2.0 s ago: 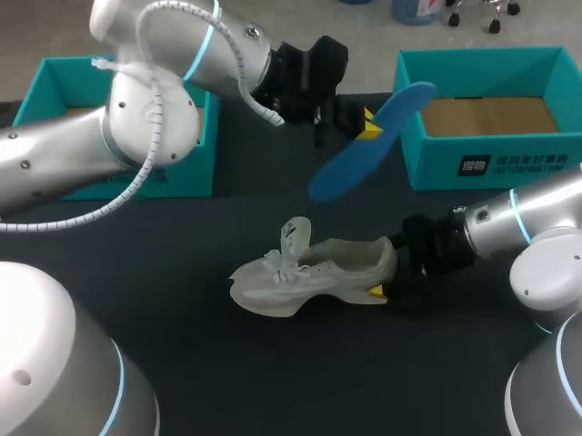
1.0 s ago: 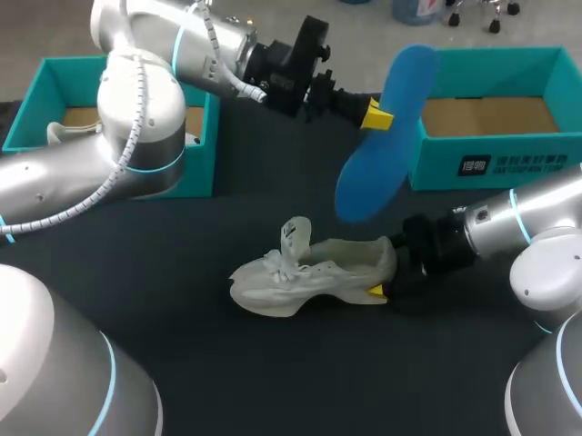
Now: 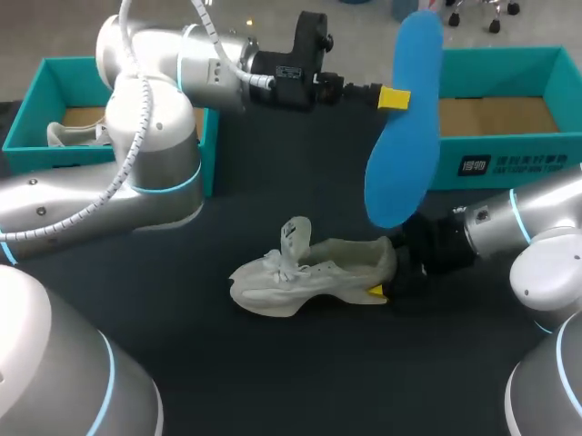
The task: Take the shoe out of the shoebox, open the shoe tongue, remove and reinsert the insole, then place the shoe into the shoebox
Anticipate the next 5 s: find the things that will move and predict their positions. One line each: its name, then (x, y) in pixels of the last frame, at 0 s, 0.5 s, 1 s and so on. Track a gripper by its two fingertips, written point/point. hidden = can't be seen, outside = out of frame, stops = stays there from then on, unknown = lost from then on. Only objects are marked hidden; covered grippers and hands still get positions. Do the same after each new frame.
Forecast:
blue and black insole: (407, 125) (399, 134) (387, 142) (369, 131) (356, 152) stops
robot's left gripper: (405, 102)/(405, 102) (402, 105)/(402, 104) (384, 107)/(384, 106) (361, 105)/(361, 105) (347, 124)/(346, 124) (343, 129)/(343, 129) stops
robot's right gripper: (368, 292)/(367, 260) (368, 292)/(367, 260) (368, 292)/(367, 260) (368, 292)/(367, 260) (368, 292)/(367, 260) (368, 292)/(367, 260) (368, 292)/(367, 260) (369, 297)/(367, 258) (376, 289)/(375, 250) (386, 276)/(387, 237) (382, 268)/(385, 228)

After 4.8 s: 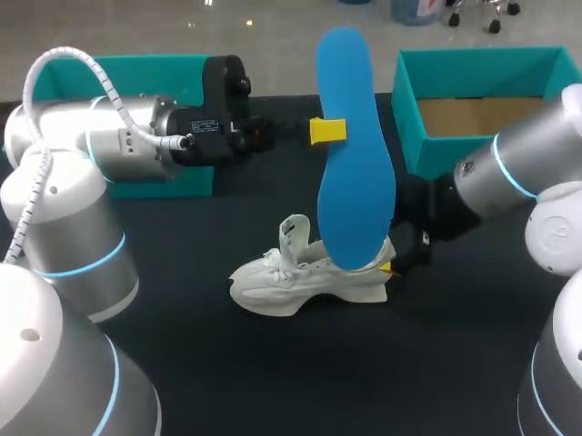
white sneaker: (313, 273) (313, 273) (313, 273) (313, 273) (313, 273) (313, 273) (313, 273) (313, 273) (312, 270) (309, 260) (311, 249)
robot's right gripper: (384, 270)/(386, 230) (382, 269)/(385, 228) (385, 271)/(383, 229) (383, 267)/(383, 225) (380, 264)/(382, 222) (368, 257)/(367, 214) (344, 247)/(340, 208) (332, 254)/(330, 232) (338, 249)/(337, 247) (338, 254)/(338, 253) (330, 251)/(331, 250)

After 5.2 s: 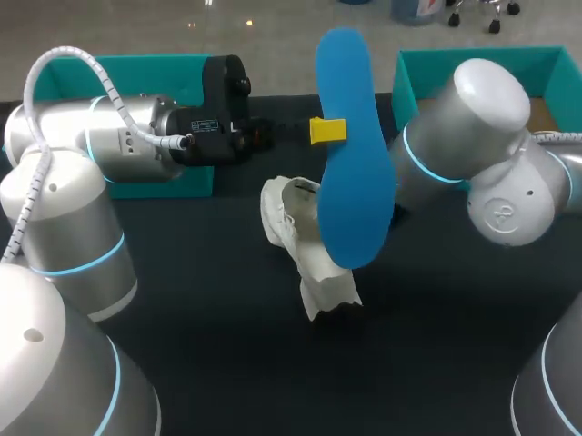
white sneaker: (313, 243) (324, 240) (325, 241) stops
robot's right gripper: (332, 251)/(334, 250) (338, 253)/(340, 253) (340, 253)/(342, 253) (332, 252)/(345, 253) (333, 230)/(366, 242) (337, 232)/(369, 244) (342, 208)/(369, 227) (375, 157)/(386, 186) (391, 132)/(395, 169) (414, 109)/(407, 150) (407, 103)/(402, 144)

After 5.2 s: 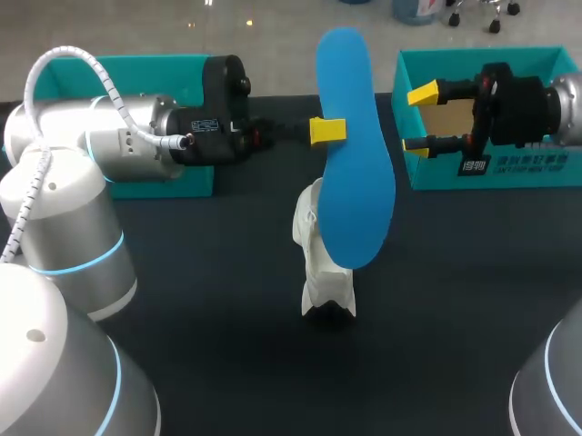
blue and black insole: (354, 155) (341, 144) (327, 133) (328, 138) (331, 138) (327, 138) (332, 139) (358, 143) (369, 148) (375, 152) (374, 163)
robot's left gripper: (343, 129)/(342, 129) (323, 139)/(323, 140) (322, 132)/(322, 134) (321, 135)/(321, 137) (323, 139)/(323, 141) (320, 137)/(320, 139) (322, 149)/(321, 150) (354, 153)/(353, 155) (373, 158)/(373, 160) (374, 159)/(370, 168) (367, 129)/(341, 168)
robot's right gripper: (407, 103)/(403, 143) (408, 103)/(403, 144) (408, 103)/(403, 144) (408, 103)/(403, 144) (408, 103)/(404, 144) (408, 103)/(403, 144) (408, 103)/(404, 143) (395, 100)/(393, 141) (389, 112)/(388, 128) (387, 127)/(387, 129) (384, 141)/(384, 143)

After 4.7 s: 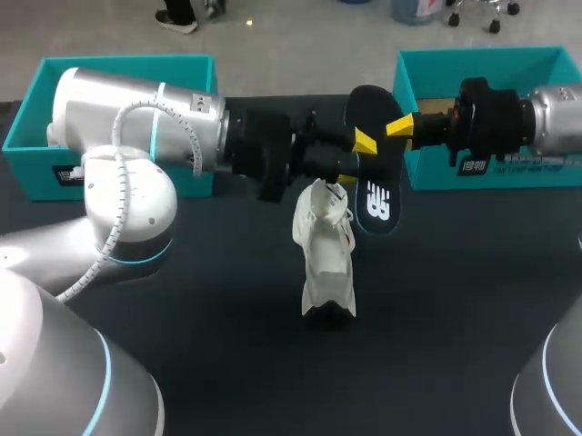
blue and black insole: (375, 157) (373, 167) (367, 177) (363, 183) (358, 187) (357, 187) (362, 184) (368, 174) (372, 165) (374, 157) (372, 154)
robot's left gripper: (373, 151)/(362, 171) (363, 124)/(330, 165) (365, 119)/(318, 154) (361, 114)/(304, 135) (369, 110)/(309, 120) (381, 111)/(320, 117) (382, 109)/(323, 122) (357, 114)/(303, 138) (341, 114)/(296, 147) (344, 115)/(309, 153) (346, 124)/(336, 144)
robot's right gripper: (387, 133)/(387, 135) (383, 144)/(383, 146) (376, 153)/(377, 155) (372, 157)/(372, 159) (367, 161)/(368, 163) (366, 162)/(366, 164) (370, 160)/(370, 162) (376, 150)/(376, 152) (382, 141)/(382, 144) (386, 133)/(385, 135) (381, 133)/(381, 135)

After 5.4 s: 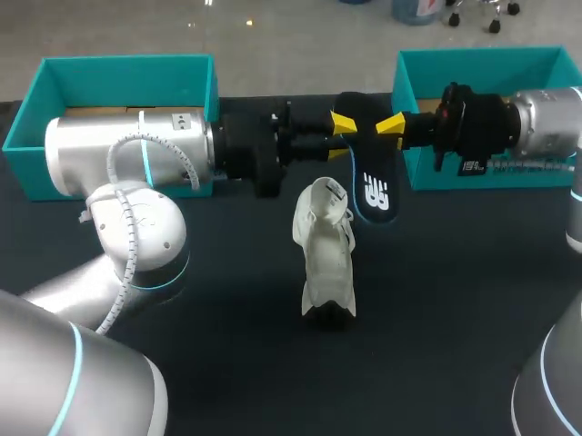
blue and black insole: (368, 154) (364, 155) (360, 156) (354, 161) (353, 163) (353, 163) (353, 163) (353, 163) (353, 179) (333, 205) (324, 230)
robot's left gripper: (353, 128)/(349, 142) (361, 129)/(360, 137) (360, 139)/(360, 141) (352, 143)/(352, 146) (352, 144)/(351, 147) (352, 144)/(351, 147) (352, 144)/(351, 147) (352, 144)/(351, 147) (353, 151)/(353, 154) (333, 193)/(333, 197) (328, 223)/(328, 227)
robot's right gripper: (377, 132)/(377, 134) (370, 130)/(370, 132) (377, 125)/(375, 141) (396, 115)/(392, 158) (410, 126)/(413, 163) (453, 136)/(461, 169) (482, 148)/(497, 181) stops

